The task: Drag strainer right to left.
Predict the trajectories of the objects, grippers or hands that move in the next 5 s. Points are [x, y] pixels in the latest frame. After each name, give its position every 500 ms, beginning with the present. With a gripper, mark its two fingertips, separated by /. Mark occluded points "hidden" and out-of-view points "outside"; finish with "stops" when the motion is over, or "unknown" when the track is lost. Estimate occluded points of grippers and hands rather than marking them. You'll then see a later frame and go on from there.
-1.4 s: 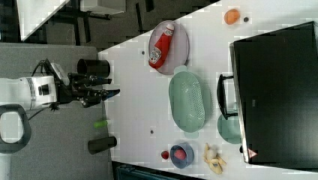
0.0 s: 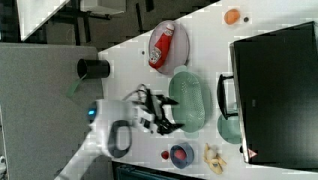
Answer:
green oval strainer: [190, 102] [189, 103] [189, 103] [185, 105] [175, 108] [165, 112] [154, 112] [145, 110] [137, 108] [133, 109] [130, 111]
black robot gripper: [179, 103]/[184, 125] [182, 101]/[186, 122] [185, 100]/[188, 120] [183, 100]/[185, 120] [173, 103]/[175, 122] [164, 106]/[165, 124] [153, 104]/[154, 121] [143, 102]/[144, 119] [135, 102]/[136, 118] [133, 105]/[134, 122] [132, 110]/[133, 126]

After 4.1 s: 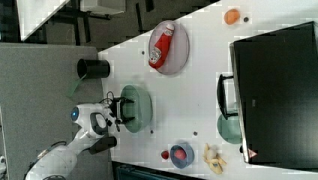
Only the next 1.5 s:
green oval strainer: [136, 108] [133, 109] [129, 111] [129, 111]
black robot gripper: [134, 101]/[135, 118] [133, 106]/[134, 122] [132, 111]/[133, 127] [104, 93]/[110, 111]

